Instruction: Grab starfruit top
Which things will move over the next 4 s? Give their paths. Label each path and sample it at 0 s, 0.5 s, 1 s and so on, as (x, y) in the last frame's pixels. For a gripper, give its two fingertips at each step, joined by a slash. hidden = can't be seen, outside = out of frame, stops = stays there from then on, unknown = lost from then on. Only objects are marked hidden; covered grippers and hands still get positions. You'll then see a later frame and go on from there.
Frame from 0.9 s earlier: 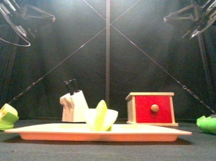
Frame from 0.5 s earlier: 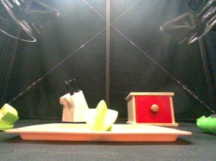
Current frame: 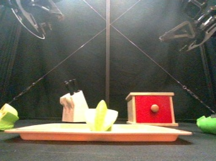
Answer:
green starfruit: (101, 118) (101, 118) (101, 118) (101, 118) (101, 118) (101, 118) (102, 118) (101, 118) (94, 115)
left gripper: (62, 18)/(63, 16) (80, 27)/(82, 25) (89, 46)/(92, 45) (90, 67)/(95, 66) (90, 84)/(97, 81) (70, 113)/(114, 96) (77, 126)/(119, 112) (85, 122)/(106, 115) (79, 117)/(98, 111)
right gripper: (160, 40)/(160, 38) (162, 45)/(161, 43) (163, 48)/(162, 46) (164, 50)/(163, 48) (165, 52)/(164, 50) (164, 53)/(164, 51) (164, 55)/(164, 53) stops

